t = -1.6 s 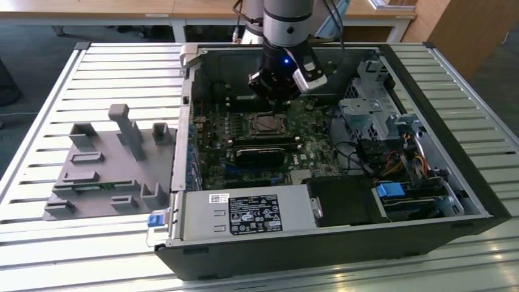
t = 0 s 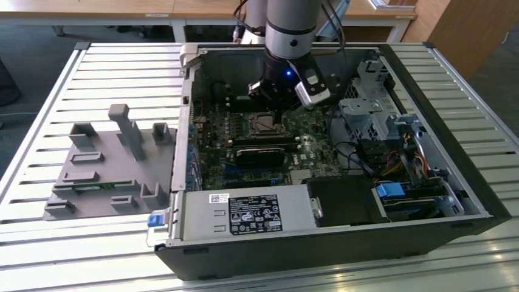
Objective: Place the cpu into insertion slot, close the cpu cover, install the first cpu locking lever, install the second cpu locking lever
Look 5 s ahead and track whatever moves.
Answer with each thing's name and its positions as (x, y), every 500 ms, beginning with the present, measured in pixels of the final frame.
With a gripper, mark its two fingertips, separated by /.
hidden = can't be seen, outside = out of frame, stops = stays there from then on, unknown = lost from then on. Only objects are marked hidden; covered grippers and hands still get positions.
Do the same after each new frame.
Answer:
gripper: (282, 135)/(281, 135) (282, 137)/(282, 137) (281, 138)/(281, 138) (278, 140)/(278, 140) (272, 142)/(272, 142) (269, 143)/(269, 143) (268, 144)/(268, 144) (265, 146)/(264, 146) (263, 148)/(263, 148) stops

